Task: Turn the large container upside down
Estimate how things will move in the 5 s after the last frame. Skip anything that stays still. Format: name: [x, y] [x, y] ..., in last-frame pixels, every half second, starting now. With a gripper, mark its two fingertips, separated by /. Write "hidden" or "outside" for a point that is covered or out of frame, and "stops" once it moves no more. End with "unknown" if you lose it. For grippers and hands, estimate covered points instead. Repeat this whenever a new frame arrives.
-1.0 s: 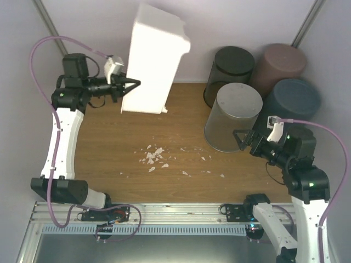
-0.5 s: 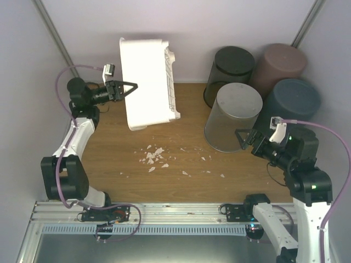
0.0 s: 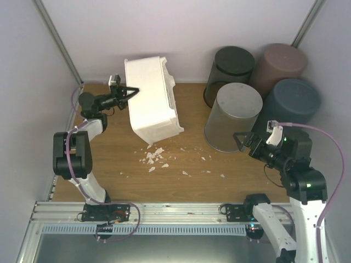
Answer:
large white slotted container: [152, 100] [157, 107] [157, 107] [152, 108] [149, 111] [143, 113] [144, 112] [164, 106] [174, 105] [175, 109] [175, 111]
robot's left gripper: [139, 92]/[138, 90] [141, 96]/[141, 94] [139, 102]/[136, 95] [130, 114]/[128, 106] [127, 121]/[124, 113] [117, 119]/[113, 109] [124, 118]/[121, 109] [142, 112]/[140, 104] [144, 109]/[144, 100] [144, 118]/[148, 111] [145, 119]/[151, 113]
robot's right gripper: [235, 134]/[250, 142] [233, 135]/[248, 143] [232, 135]/[247, 143] [231, 134]/[246, 142] [231, 134]/[246, 143] [230, 135]/[245, 143] [228, 135]/[243, 143] [227, 137]/[242, 144] stops

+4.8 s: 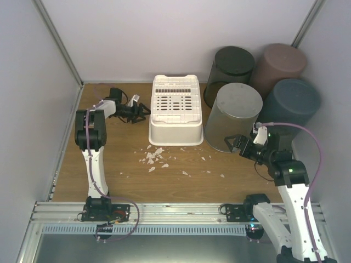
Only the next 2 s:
robot's left gripper: [145, 119]/[152, 113] [143, 113]/[149, 107] [145, 108]/[152, 103] [149, 101]/[156, 97] [109, 97]/[117, 92]
robot's right gripper: [226, 139]/[241, 145] [225, 140]/[241, 146] [225, 140]/[240, 146] [225, 138]/[241, 143] [233, 131]/[250, 132]

